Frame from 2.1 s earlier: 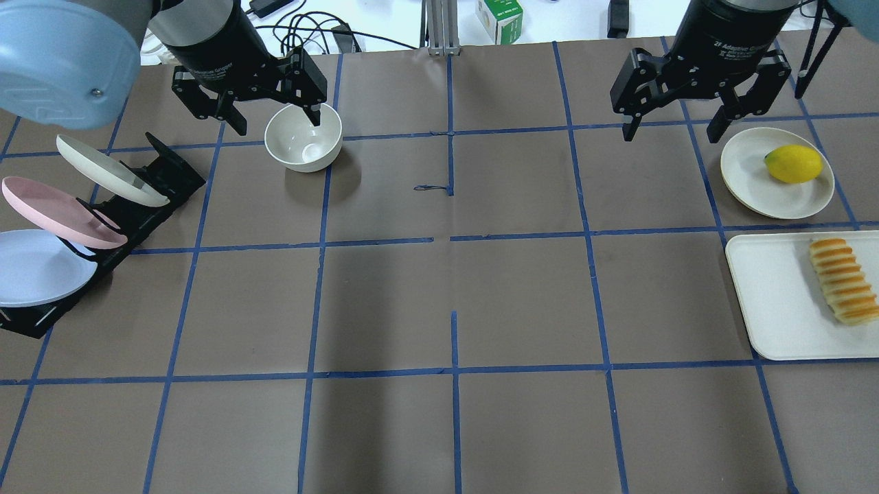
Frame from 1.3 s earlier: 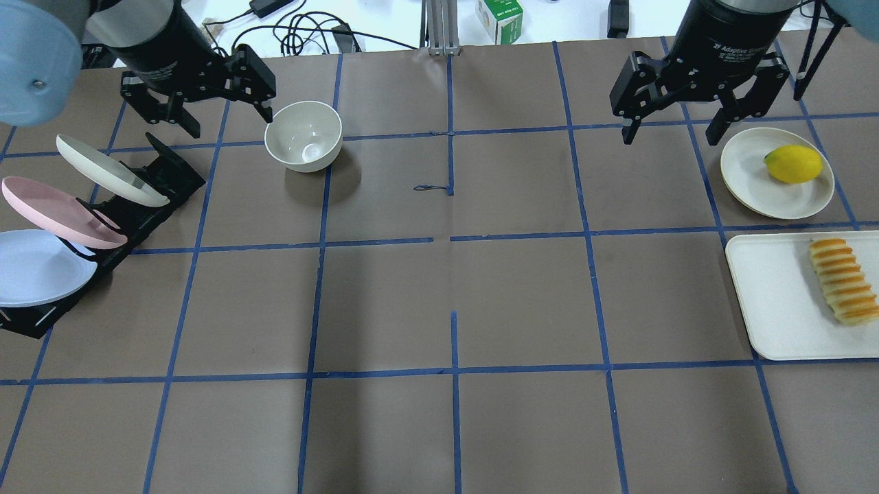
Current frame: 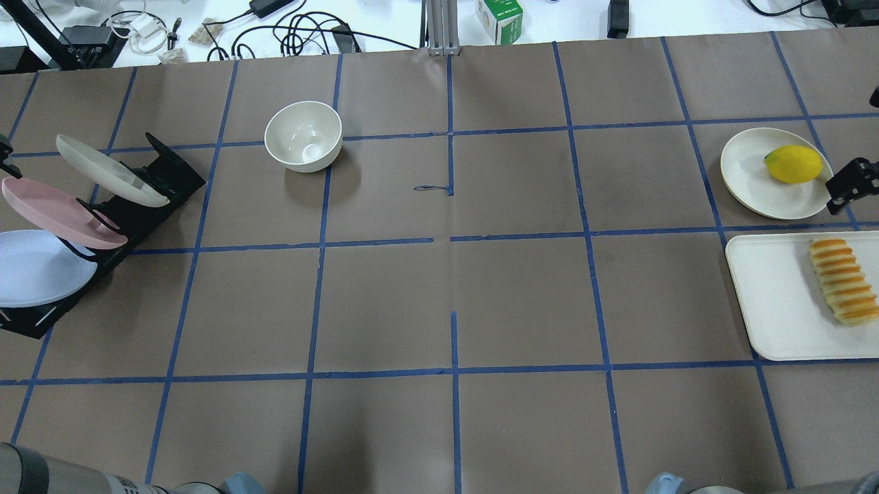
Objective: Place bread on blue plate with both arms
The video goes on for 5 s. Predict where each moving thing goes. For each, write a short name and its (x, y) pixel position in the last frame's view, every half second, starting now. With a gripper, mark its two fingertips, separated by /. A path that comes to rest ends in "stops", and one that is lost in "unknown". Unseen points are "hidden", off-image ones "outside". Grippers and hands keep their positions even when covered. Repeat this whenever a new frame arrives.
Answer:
ridged bread loaf: (845, 280) (845, 280) (845, 280) (845, 280) (846, 281) (854, 276) (861, 262) (856, 244) (834, 205) (766, 171) (723, 164)
robot's left gripper: outside/(15, 176) outside/(3, 214) outside outside outside outside outside outside outside outside outside
robot's right gripper: (831, 209)/outside (842, 246)/outside (824, 268)/(878, 266) (824, 281)/(877, 279) (821, 284)/(873, 282) (842, 283)/(857, 283) (857, 267)/(867, 266) (851, 250)/(858, 250) (827, 209)/(835, 209) (757, 173)/(765, 173) (715, 165)/(722, 166)

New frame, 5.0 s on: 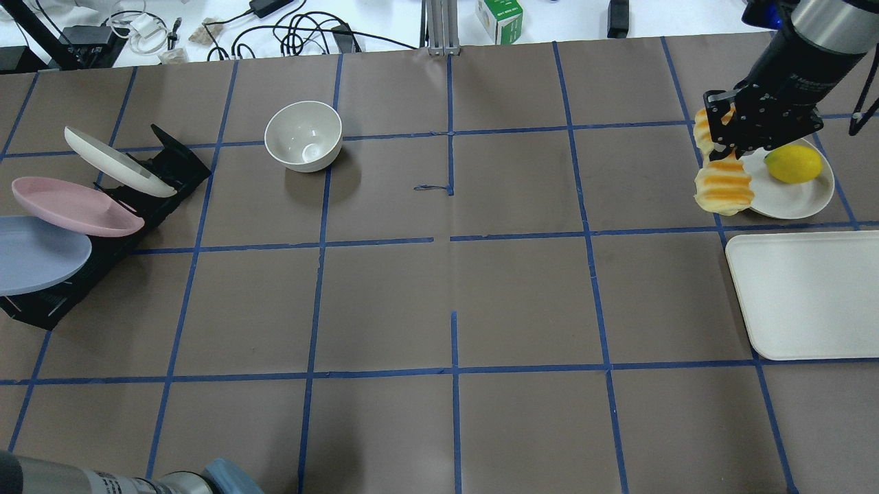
ridged bread loaf: (720, 163) (666, 158) (630, 156) (601, 153) (562, 151) (534, 164) (496, 184) (465, 205) (452, 223) (447, 236) (451, 234)
blue plate: (23, 255) (91, 246) (192, 217) (315, 199) (413, 199) (446, 221) stops
robot's left gripper: outside outside (124, 238)/(124, 238) (281, 207)/(281, 207) (366, 215)/(366, 215) (397, 232)/(397, 231) (353, 217)/(386, 203) (309, 188)/(362, 176) (243, 177)/(310, 172) stops
robot's right gripper: (711, 165)/(719, 166) (653, 159)/(660, 160) (626, 159)/(634, 161) (598, 149)/(606, 151) (559, 148)/(567, 149) (531, 160)/(538, 161) (492, 176)/(498, 177) (459, 196)/(465, 196) (447, 215)/(453, 215) (440, 230)/(446, 229) (428, 232)/(459, 230)

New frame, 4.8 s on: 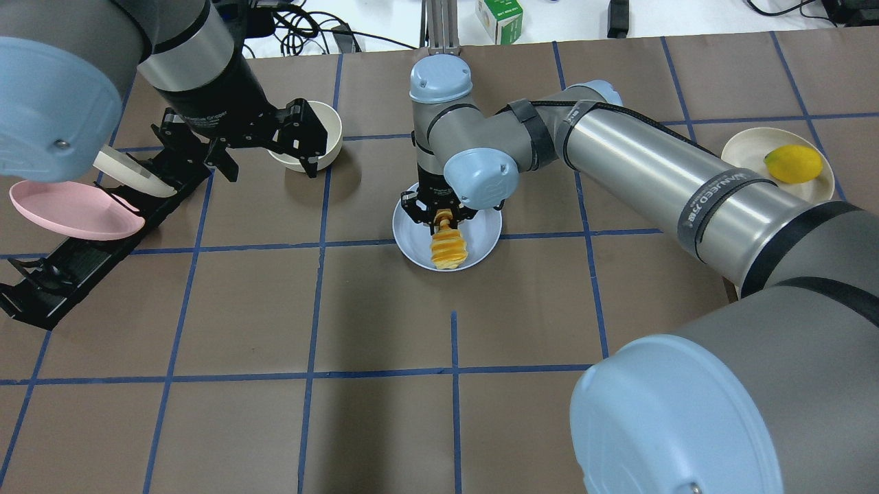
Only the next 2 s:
robot's right gripper: (436, 233)/(451, 232) (420, 224)/(465, 221) (443, 188)/(494, 188) (520, 154)/(580, 162) (590, 145)/(661, 153)

